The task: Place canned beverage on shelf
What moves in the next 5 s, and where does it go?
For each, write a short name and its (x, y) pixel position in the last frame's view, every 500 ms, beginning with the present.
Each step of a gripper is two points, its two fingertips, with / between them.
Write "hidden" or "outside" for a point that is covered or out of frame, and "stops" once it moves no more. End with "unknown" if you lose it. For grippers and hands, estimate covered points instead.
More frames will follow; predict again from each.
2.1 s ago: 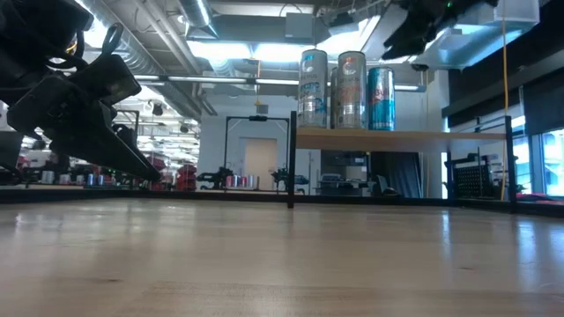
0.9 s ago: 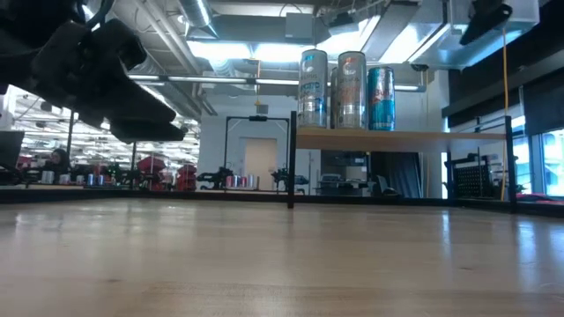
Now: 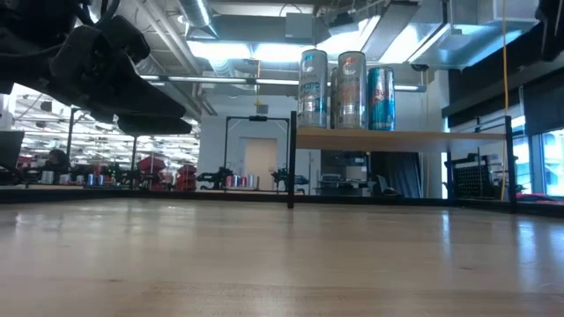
white and pink Celsius can: hidden hidden hidden (562, 151) (544, 153) (512, 156) (480, 159) (480, 159) (480, 159) (474, 158) (472, 158)
robot's right gripper: (562, 36)/(549, 59) outside outside outside (533, 98)/(545, 104) (474, 112)/(482, 116) (466, 95)/(468, 101) (510, 91)/(503, 102) (509, 122)/(492, 130) (485, 134)/(467, 140) (464, 129)/(456, 136)

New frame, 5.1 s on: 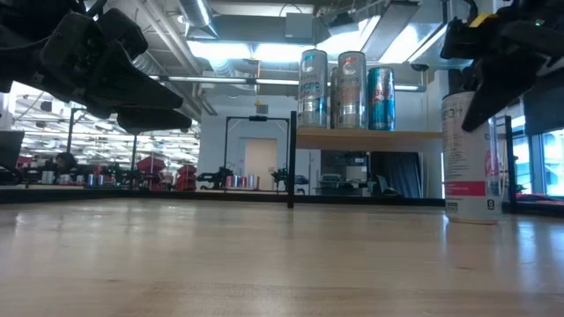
white and pink Celsius can: (471, 158) (442, 51) (441, 42) (416, 87) (408, 96) stops
robot's left gripper: (191, 124)/(182, 105) (192, 123)/(183, 103) (192, 123)/(183, 102) (191, 125)/(183, 103) (191, 125)/(183, 103) (191, 124)/(183, 103) (192, 121)/(184, 98) (223, 77)/(216, 54) (112, 40)/outside outside outside
robot's right gripper: (462, 129)/(456, 136) (435, 36)/(438, 49) (433, 26)/(445, 31) (405, 78)/(418, 81) (397, 83)/(410, 87) (394, 89)/(410, 94) (396, 53)/(417, 63) outside/(397, 5) outside outside outside

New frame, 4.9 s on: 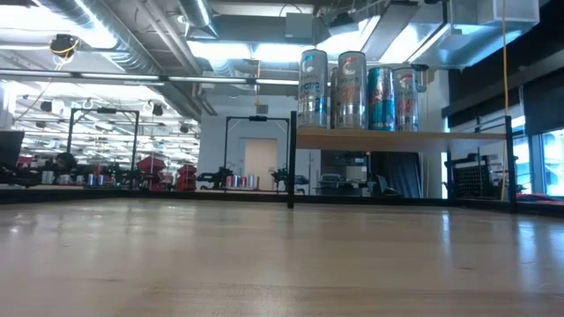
white and pink Celsius can: hidden hidden (31, 40) (267, 59) (267, 132) (293, 131) (293, 131) (293, 131) (301, 126) (337, 98) (382, 62)
robot's left gripper: outside outside outside (256, 10)/outside (270, 75)/(259, 58) (263, 62)/(239, 29) (191, 2)/outside (157, 118)/(120, 103) (155, 130)/(120, 113) stops
robot's right gripper: outside outside outside outside/(460, 46) (495, 11)/(449, 59) (492, 8)/(448, 57) (400, 43)/(382, 71) (308, 19)/(303, 63) (272, 49)/(275, 84) (277, 60)/(278, 78) (360, 10)/(354, 27)

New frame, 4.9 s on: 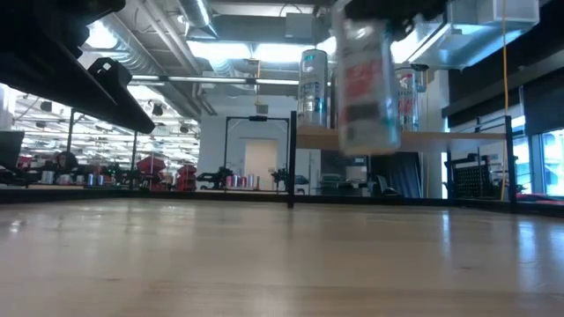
white and pink Celsius can: (366, 76) (425, 49) (427, 61) (423, 84) (418, 93) stops
robot's left gripper: (153, 130)/(116, 113) (153, 129)/(117, 109) (150, 128)/(114, 103) (156, 124)/(123, 103) (156, 123)/(124, 103) (156, 124)/(124, 102) (174, 111)/(149, 84) (195, 81)/(187, 72) (158, 109)/(158, 108) (145, 108)/(145, 107) (144, 100)/(144, 100)
robot's right gripper: (341, 20)/(336, 38) (418, 1)/(412, 15) (417, 30)/(417, 36) (408, 52)/(410, 58) (401, 67)/(405, 72) (399, 64)/(405, 71) (405, 14)/(407, 33) (399, 48)/(397, 51) (412, 55)/(411, 56) (447, 74)/(447, 74) (460, 80)/(460, 80)

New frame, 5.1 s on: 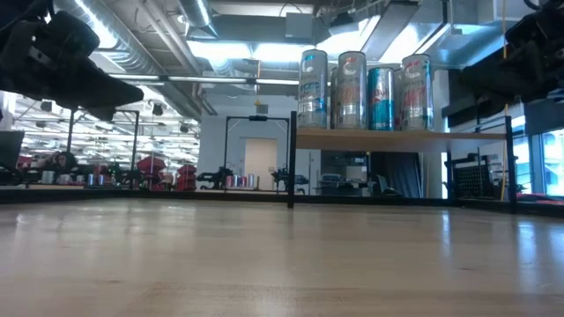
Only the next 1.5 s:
robot's left gripper: (143, 97)/(142, 96) (151, 101)/(151, 101) (154, 106)/(154, 106) (154, 106)/(154, 106)

